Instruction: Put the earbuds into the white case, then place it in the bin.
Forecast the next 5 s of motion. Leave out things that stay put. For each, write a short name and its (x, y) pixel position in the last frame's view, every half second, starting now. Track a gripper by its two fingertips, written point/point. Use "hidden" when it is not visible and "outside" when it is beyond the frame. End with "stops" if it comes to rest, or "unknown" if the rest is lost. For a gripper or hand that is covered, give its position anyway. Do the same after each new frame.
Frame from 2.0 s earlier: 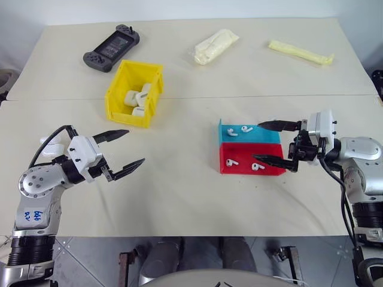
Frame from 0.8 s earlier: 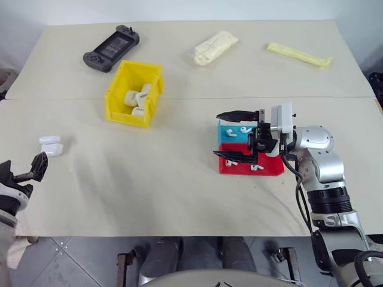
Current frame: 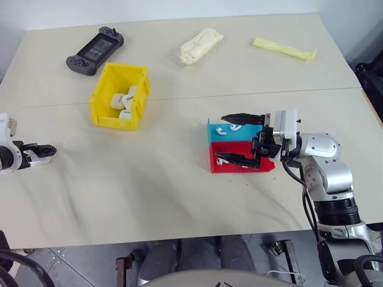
white earbud charging case: (38, 155) (38, 155) (39, 153) (61, 132) (146, 136) (212, 154) (211, 161) (218, 163) stops
white earbud: (247, 165) hidden hidden (250, 164) (256, 167) (256, 166) (259, 167) (261, 168) (260, 166) stops
white earbud: (235, 127) (235, 127) (236, 127) hidden (245, 129) (245, 129) (248, 130) stops
left gripper: (45, 149)/(56, 150) (47, 152)/(57, 154) (46, 152)/(56, 156) (62, 134)/(79, 138) (141, 133)/(161, 148) (209, 144)/(221, 172) (209, 150)/(221, 179) (216, 152)/(227, 180) stops
right gripper: (221, 118)/(215, 154) (222, 119)/(215, 154) (223, 120)/(215, 155) (225, 124)/(217, 158) (257, 129)/(247, 161) (306, 149)/(291, 179) (284, 146)/(275, 178) (267, 154)/(262, 182) (260, 155)/(258, 172) (257, 157)/(257, 170) (257, 160)/(256, 170)

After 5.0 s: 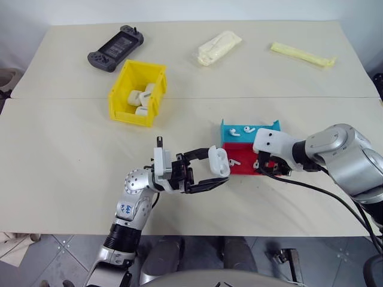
white earbud charging case: (219, 161) (219, 161) (216, 156) (211, 147) (214, 147) (214, 148) (214, 148) (215, 146) (214, 141) (206, 145) (203, 147)
white earbud: (258, 165) hidden (255, 149) (248, 120) (230, 125) (222, 130) (219, 132) (220, 140) (218, 134) (209, 139) (206, 141)
left gripper: (217, 151)/(229, 178) (216, 151)/(229, 178) (214, 146)/(226, 174) (209, 139)/(221, 167) (211, 140)/(223, 167) (212, 141)/(223, 167) (212, 141)/(223, 167) (212, 139)/(224, 166) (211, 133)/(224, 159) (203, 138)/(216, 162) (200, 141)/(214, 163)
right gripper: (257, 160)/(256, 170) (254, 160)/(253, 166) (255, 144)/(251, 152) (247, 113)/(241, 123) (229, 117)/(223, 128) (221, 123)/(215, 132) (218, 125)/(212, 134) (224, 118)/(212, 142) (267, 122)/(249, 149) (307, 135)/(287, 161) (254, 110)/(249, 137)

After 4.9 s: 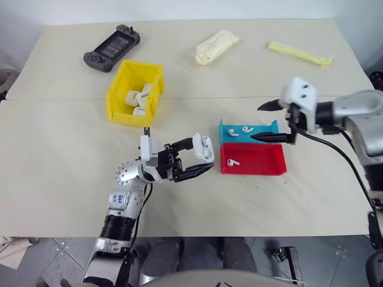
white earbud charging case: (203, 148) (203, 146) (202, 146) (201, 145) (204, 143) (208, 141) (214, 139) (214, 139) (215, 139) (215, 139) (213, 147)
white earbud: (206, 142) (205, 140) (204, 139) (203, 139) (206, 136) (211, 135) (217, 132) (218, 133) (218, 133) (218, 132) hidden
white earbud: (247, 129) (242, 128) (240, 127) (239, 126) (249, 118) (259, 116) (239, 123) (223, 132) (223, 139) (220, 144) hidden
left gripper: (200, 141)/(214, 164) (199, 140)/(214, 162) (198, 140)/(214, 161) (198, 139)/(213, 160) (201, 137)/(216, 158) (205, 134)/(220, 157) (211, 132)/(224, 156) (211, 132)/(224, 157) (212, 133)/(224, 157) (212, 133)/(223, 155) (211, 139)/(219, 162)
right gripper: (257, 109)/(250, 137) (242, 113)/(244, 136) (236, 118)/(238, 131) (236, 120)/(237, 130) (246, 114)/(245, 123) (258, 112)/(255, 121) (241, 120)/(234, 127) (225, 129)/(218, 136) (224, 136)/(218, 143) (227, 138)/(219, 152) (216, 147)/(212, 155)

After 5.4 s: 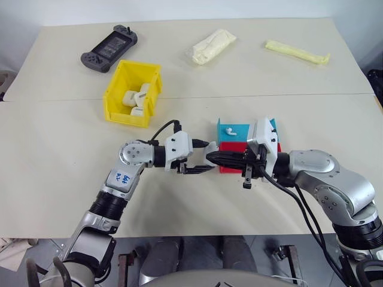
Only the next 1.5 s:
white earbud charging case: (211, 154) (194, 146) (143, 114) (113, 79)
left gripper: (210, 143)/(215, 167) (190, 138)/(199, 157) (136, 111)/(153, 121) (105, 78)/(126, 83)
right gripper: (206, 155)/(206, 158) (236, 156)/(234, 160) (261, 140)/(247, 160) (265, 130)/(244, 159)

